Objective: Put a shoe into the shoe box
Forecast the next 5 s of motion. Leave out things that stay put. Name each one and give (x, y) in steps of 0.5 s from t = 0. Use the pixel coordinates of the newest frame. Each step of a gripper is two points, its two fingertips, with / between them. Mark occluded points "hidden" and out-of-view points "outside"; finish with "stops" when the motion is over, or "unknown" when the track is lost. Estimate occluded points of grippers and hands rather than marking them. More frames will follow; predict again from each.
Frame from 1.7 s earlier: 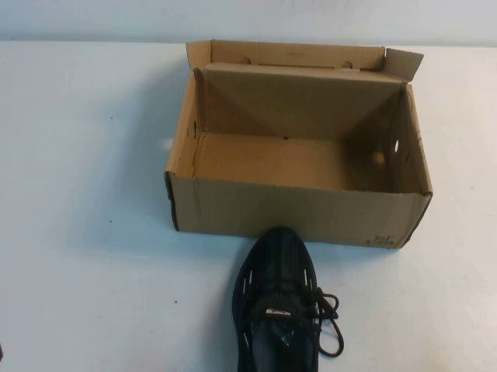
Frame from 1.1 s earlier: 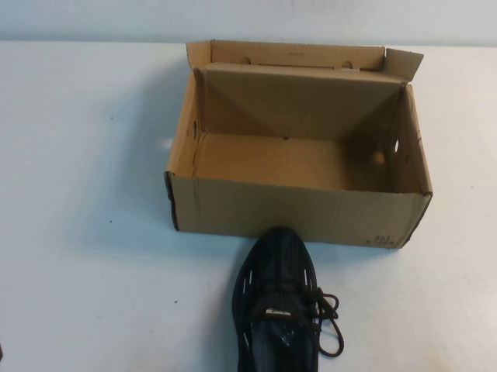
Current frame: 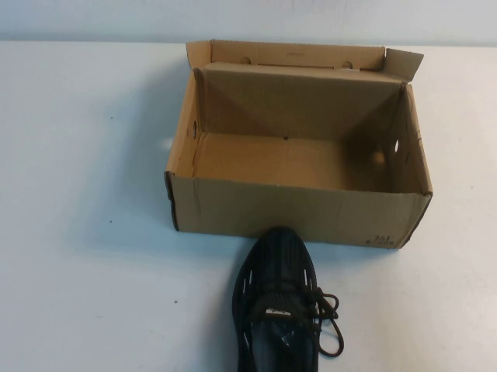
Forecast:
black sneaker: (277, 316) (277, 316) (277, 316) (277, 316) (277, 316) (277, 316) (277, 316) (277, 316) (256, 322) (227, 298) (203, 253)
robot's right gripper: outside outside outside outside (475, 142)/(475, 142) (338, 255)/(342, 245) (281, 327)/(286, 293) (277, 330)/(283, 300) (289, 304)/(289, 303) (204, 249)/(205, 248) (168, 200)/(169, 200)

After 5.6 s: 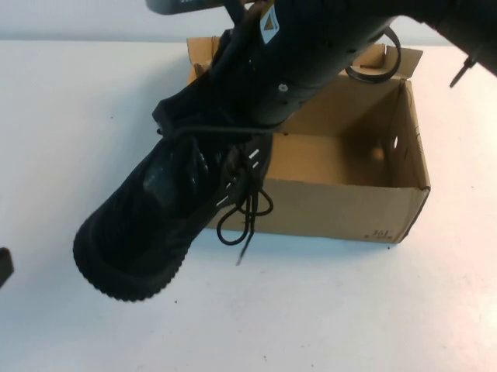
black sneaker: (174, 199) (175, 210) (167, 190) (159, 197) (163, 200) (166, 204) (161, 223) (154, 246) (147, 268) (143, 287) (141, 304)
robot's left gripper: outside (4, 191)/(61, 250) (43, 198)/(90, 259) (57, 184)/(103, 242) (81, 180)/(123, 230) (105, 193)/(125, 216) (113, 202)/(116, 205) (108, 204)/(110, 208) (100, 236)/(103, 239) (118, 299)/(120, 302) (109, 313)/(112, 315)
robot's right gripper: (207, 145)/(209, 144) (202, 164)/(203, 164) (190, 140)/(191, 140) (181, 144)/(182, 144) (179, 145)/(180, 145) (168, 150)/(169, 150) (168, 152)/(169, 151) (161, 154)/(162, 154) (163, 192)/(164, 192) (188, 259)/(189, 259) (190, 272)/(202, 258)

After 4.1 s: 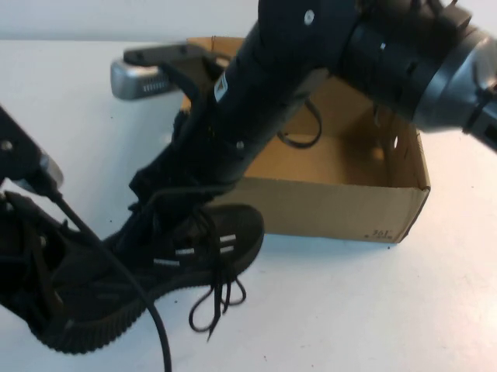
black sneaker: (145, 273) (143, 290) (140, 307) (138, 321) (138, 323) (136, 326) (136, 326) (136, 328) (132, 313) (124, 271) (144, 192)
robot's left gripper: (102, 252)/(104, 255) (118, 298)/(120, 301) (109, 313)/(112, 315) (107, 317)/(109, 320) (106, 320)/(109, 323) (104, 326)/(106, 329) (104, 326)/(106, 329) (103, 327)/(105, 329) (101, 324)/(103, 327) (92, 272)/(94, 275) (83, 157)/(85, 160)
robot's right gripper: (169, 215)/(169, 215) (187, 261)/(190, 259) (199, 270)/(209, 251) (195, 286)/(196, 240) (177, 295)/(175, 247) (180, 289)/(167, 242) (178, 321)/(167, 281) (167, 324)/(158, 290) (166, 311)/(165, 308) (155, 254)/(155, 251) (148, 151)/(148, 148)

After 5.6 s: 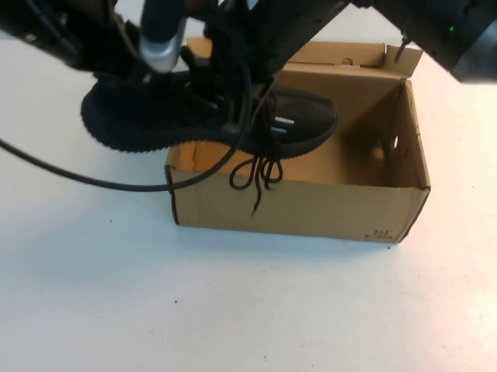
black sneaker: (207, 115) (260, 77) (255, 81) (264, 83) (284, 83) (293, 103) (299, 128) (299, 135) (297, 137) stops
robot's left gripper: (166, 73)/(168, 74) (226, 49)/(228, 50) (241, 44)/(260, 58) (236, 22)/(267, 43) outside/(235, 10) (198, 69)/(199, 70) (194, 80)/(194, 80) (194, 81)/(194, 81) (192, 90)/(192, 90) (182, 89)/(182, 89) outside
robot's right gripper: (218, 87)/(219, 84) (264, 49)/(265, 47) (268, 55)/(269, 53) (276, 55)/(277, 54) (297, 57)/(298, 56) (298, 88)/(299, 87) (306, 106)/(307, 105) (298, 109)/(309, 96) (294, 106)/(296, 104) (319, 39)/(319, 39) outside

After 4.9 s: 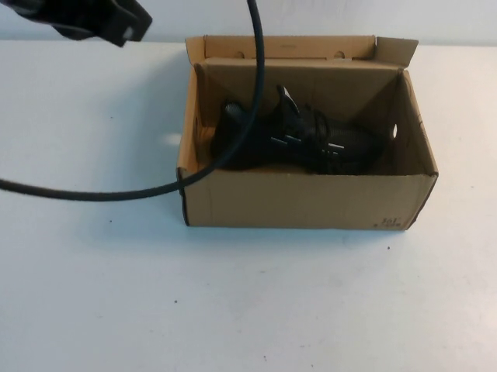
robot's left gripper: (140, 22)/(140, 22) (7, 111)/(8, 112) outside (4, 283)/(4, 284) (6, 286)/(6, 286) outside outside outside stops

